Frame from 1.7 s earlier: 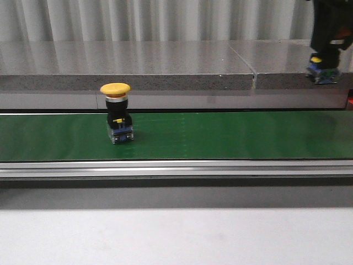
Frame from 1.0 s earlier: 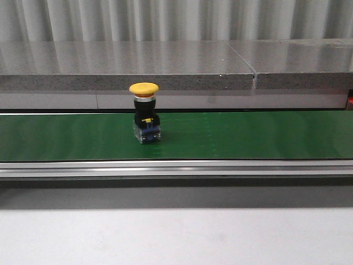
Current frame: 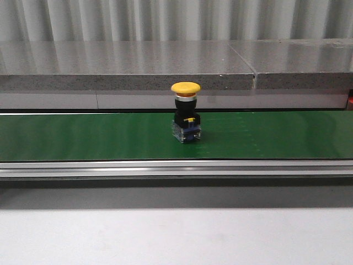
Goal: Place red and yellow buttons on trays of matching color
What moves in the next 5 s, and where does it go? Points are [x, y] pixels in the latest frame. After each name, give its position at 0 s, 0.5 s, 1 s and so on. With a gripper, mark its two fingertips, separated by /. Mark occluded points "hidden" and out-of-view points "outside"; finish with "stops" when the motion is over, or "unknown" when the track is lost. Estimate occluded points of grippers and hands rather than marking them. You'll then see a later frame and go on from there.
yellow push button: [186, 112] [206, 112] [226, 112] [247, 111] [269, 111] [290, 111] [312, 110] [333, 90] hidden hidden hidden
robot's right gripper: outside outside outside outside outside [328, 47]/outside [307, 98]/[341, 95] [311, 93]/[334, 91] outside outside outside

